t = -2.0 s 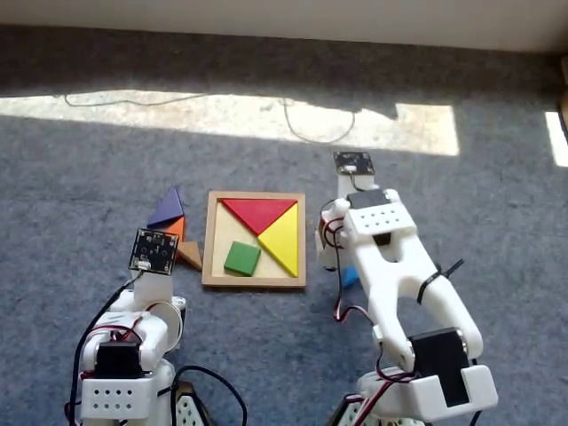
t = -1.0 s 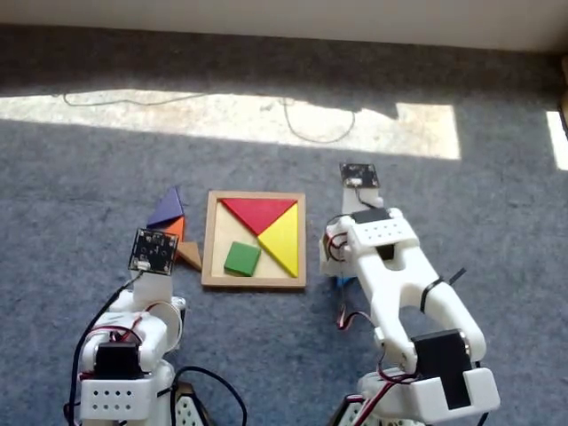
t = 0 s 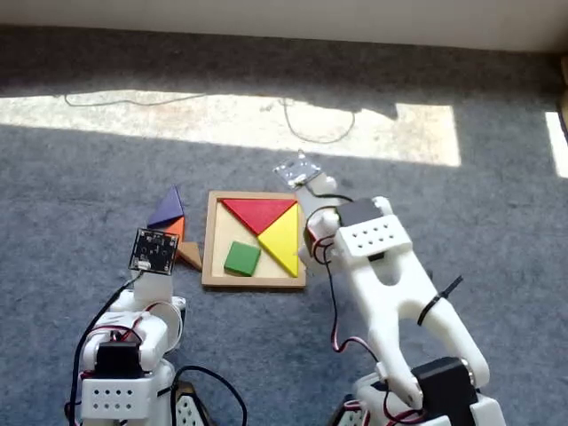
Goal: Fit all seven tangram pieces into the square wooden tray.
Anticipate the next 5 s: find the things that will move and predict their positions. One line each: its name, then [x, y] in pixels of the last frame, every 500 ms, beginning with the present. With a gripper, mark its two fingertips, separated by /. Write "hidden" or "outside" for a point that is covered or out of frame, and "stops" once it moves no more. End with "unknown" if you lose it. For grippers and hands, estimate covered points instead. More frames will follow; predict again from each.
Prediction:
left gripper: [153, 312]/[162, 312] [153, 312]/[162, 312] [153, 312]/[162, 312] [153, 312]/[162, 312] [153, 312]/[162, 312] [153, 312]/[162, 312] [151, 302]/[161, 303] [149, 288]/[159, 291] [147, 275]/[158, 279] [173, 257]/[213, 268] [185, 246]/[227, 255]
right gripper: [331, 269]/[351, 258] [285, 268]/[296, 251] [275, 274]/[282, 256] [290, 276]/[298, 260] [321, 275]/[333, 263] [352, 274]/[368, 267] [365, 274]/[380, 269] [373, 273]/[387, 270] [382, 272]/[394, 272] stops

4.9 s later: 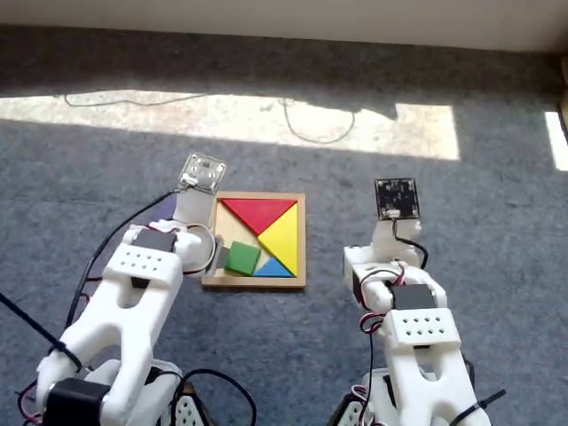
green square: [242, 258] [242, 252] [242, 251] [254, 256] [257, 258] stops
orange parallelogram: hidden hidden hidden hidden hidden [172, 243] hidden hidden [172, 243] [172, 243] [181, 230]
left gripper: [185, 249]/[226, 259] [187, 232]/[228, 241] [189, 233]/[227, 241] [205, 238]/[242, 247] [186, 235]/[224, 243] [157, 231]/[196, 236] [155, 239]/[191, 253] [164, 249]/[200, 264] [161, 257]/[199, 263] [164, 267]/[202, 268] [163, 253]/[203, 249]

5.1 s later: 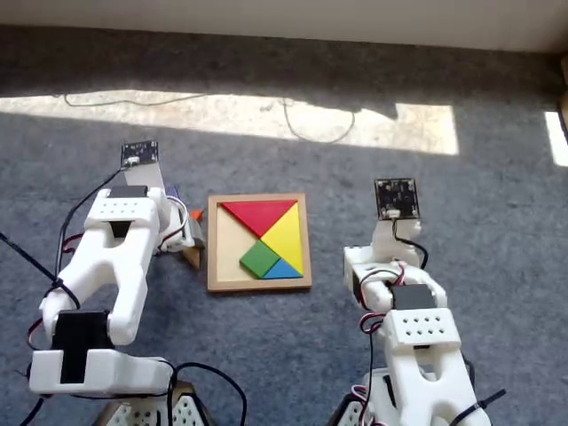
brown triangle: [189, 253] [179, 253] [175, 260] [170, 267] [172, 270] [172, 270] [170, 269] hidden [167, 256] stops
left gripper: [162, 249]/[202, 244] [160, 248]/[190, 243] [159, 248]/[186, 252] [158, 248]/[182, 261] [148, 255]/[191, 261] [147, 273]/[189, 269] [149, 265]/[184, 263] [154, 250]/[180, 252] [149, 241]/[187, 241] [139, 258]/[182, 252] [138, 252]/[179, 243]

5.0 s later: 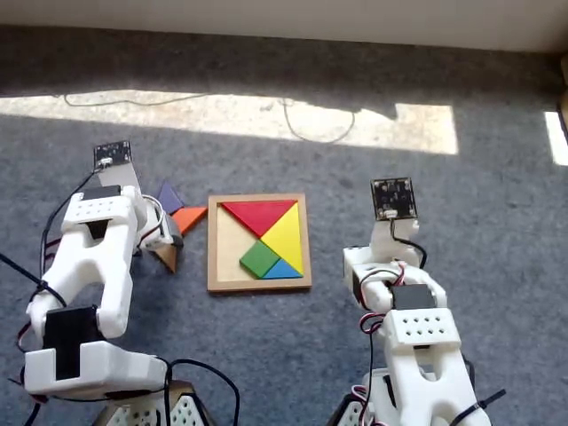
brown triangle: [166, 255] [164, 246] [162, 238] [183, 237] [218, 231] [226, 230] [236, 241] [236, 241] [238, 240] [242, 240] [245, 239]
left gripper: [138, 252]/[179, 243] [144, 242]/[178, 236] [150, 232]/[176, 228] [175, 229]/[198, 232] [214, 222]/[235, 231] [220, 221]/[244, 233] [217, 223]/[252, 238] [198, 223]/[235, 237] [185, 223]/[222, 237] [176, 222]/[212, 238] [167, 221]/[203, 240]
right gripper: [381, 272]/[393, 272] [381, 272]/[393, 272] [381, 272]/[393, 272] [383, 272]/[396, 272] [401, 271]/[414, 272] [410, 267]/[422, 270] [409, 268]/[422, 270] [406, 270]/[418, 272] stops

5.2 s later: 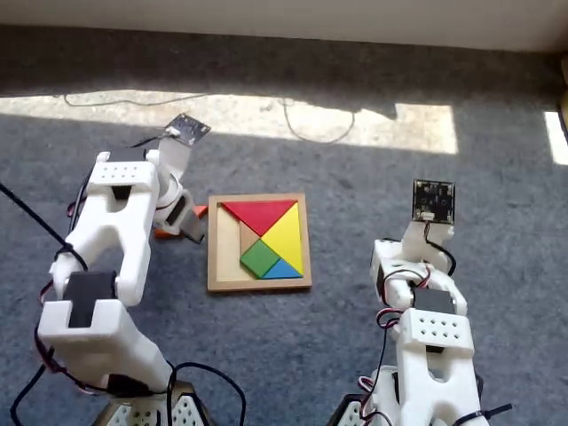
orange parallelogram: [182, 222] [177, 224] [173, 227] [176, 233] [185, 244] [185, 244] [179, 242] [157, 234] [156, 234] [143, 231] [138, 230]
left gripper: [163, 221]/[199, 241] [163, 220]/[189, 235] [163, 219]/[183, 231] [165, 223]/[188, 234] [162, 227]/[192, 242] [175, 239]/[204, 257] [161, 237]/[191, 253] [139, 227]/[166, 239] [145, 231]/[177, 246] [131, 219]/[163, 231] [104, 208]/[137, 219]

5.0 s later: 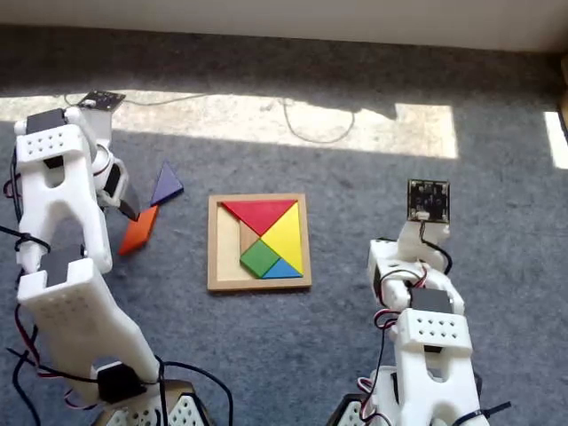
orange parallelogram: [138, 230] [138, 230] [143, 231] [160, 236] [199, 233] [225, 236] [229, 238] [228, 240] [227, 243] [228, 243] [229, 230]
left gripper: [104, 208]/[137, 219] [112, 222]/[143, 233] [126, 225]/[154, 235] [150, 229]/[175, 239] [189, 222]/[212, 231] [209, 224]/[242, 234] [200, 213]/[236, 220] [193, 210]/[227, 215] [188, 210]/[219, 213] [198, 240]/[227, 245] [198, 209]/[231, 215]

